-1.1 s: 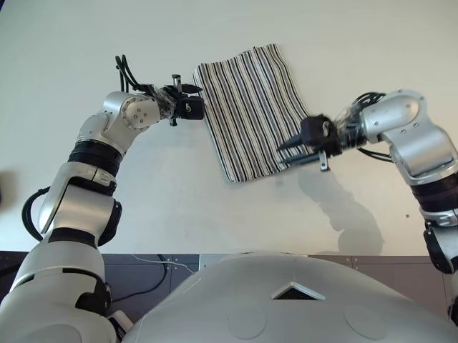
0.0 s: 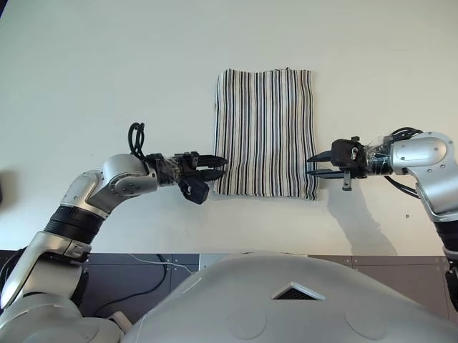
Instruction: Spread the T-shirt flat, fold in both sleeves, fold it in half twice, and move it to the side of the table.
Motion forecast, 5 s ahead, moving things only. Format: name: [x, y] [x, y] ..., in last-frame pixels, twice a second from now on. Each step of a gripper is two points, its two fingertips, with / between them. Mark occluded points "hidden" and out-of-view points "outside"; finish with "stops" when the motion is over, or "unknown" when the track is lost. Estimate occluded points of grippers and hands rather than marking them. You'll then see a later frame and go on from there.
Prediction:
striped T-shirt: [266, 134] [266, 134] [266, 134] [266, 134] [265, 134] [264, 134] [264, 134] [263, 134] [267, 139] [273, 150] [275, 152]
left gripper: [228, 161]/[225, 172] [227, 166]/[224, 178] [227, 170]/[222, 184] [227, 175]/[223, 184] [226, 177]/[223, 181] [224, 178]/[222, 181] [223, 178]/[221, 180] [223, 177]/[220, 180] [222, 180]/[219, 183] [220, 183]/[218, 185] [221, 163]/[221, 166]
right gripper: [306, 161]/[306, 173] [323, 145]/[321, 157] [340, 129]/[335, 141] [339, 142]/[334, 155] [333, 162]/[331, 176] [309, 163]/[312, 178] [296, 170]/[301, 180] [288, 179]/[293, 184] [292, 187]/[295, 190] [309, 190]/[310, 193] [320, 161]/[319, 166]

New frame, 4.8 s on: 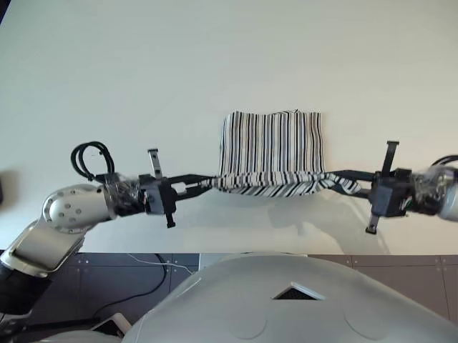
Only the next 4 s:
striped T-shirt: [275, 156] [276, 146] [276, 137] [282, 138] [316, 139] [418, 124] [440, 121] stops
left gripper: [218, 179]/[218, 182] [225, 139]/[227, 142] [231, 109]/[235, 114] [234, 105]/[240, 114] [244, 94]/[248, 105] [223, 49]/[232, 58] [210, 47]/[221, 52] [200, 55]/[211, 57] [193, 60]/[205, 60]
right gripper: [324, 174]/[324, 180] [313, 142]/[311, 146] [303, 108]/[299, 113] [289, 85]/[284, 99] [310, 135]/[309, 146] [414, 126]/[411, 138] [406, 103]/[400, 111] [370, 76]/[360, 79] [348, 59]/[336, 60]

